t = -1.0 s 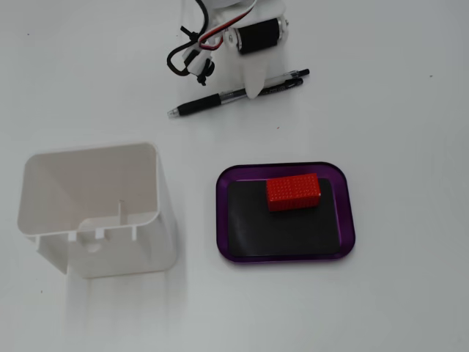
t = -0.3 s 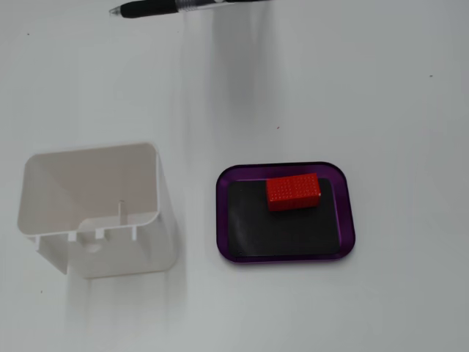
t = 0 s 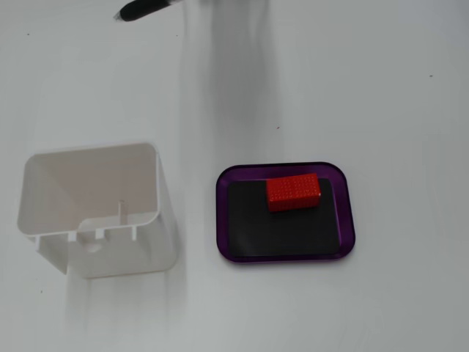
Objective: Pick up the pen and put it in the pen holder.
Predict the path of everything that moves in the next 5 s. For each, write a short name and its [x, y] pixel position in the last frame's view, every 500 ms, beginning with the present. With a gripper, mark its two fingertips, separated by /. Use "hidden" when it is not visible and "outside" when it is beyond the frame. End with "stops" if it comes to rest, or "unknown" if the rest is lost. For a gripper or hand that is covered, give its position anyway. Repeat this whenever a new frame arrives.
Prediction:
black and clear pen: [178, 0] [144, 74] [142, 172] [131, 175] [125, 189] [120, 212] [119, 217] stops
white robot gripper: outside [123, 81]/[154, 87] [127, 175]/[156, 172] [113, 177]/[144, 175] [107, 162]/[142, 160] [89, 87]/[143, 86] outside [185, 41]/[207, 43] [191, 56]/[209, 52] [201, 59]/[211, 55] [204, 57]/[211, 55]

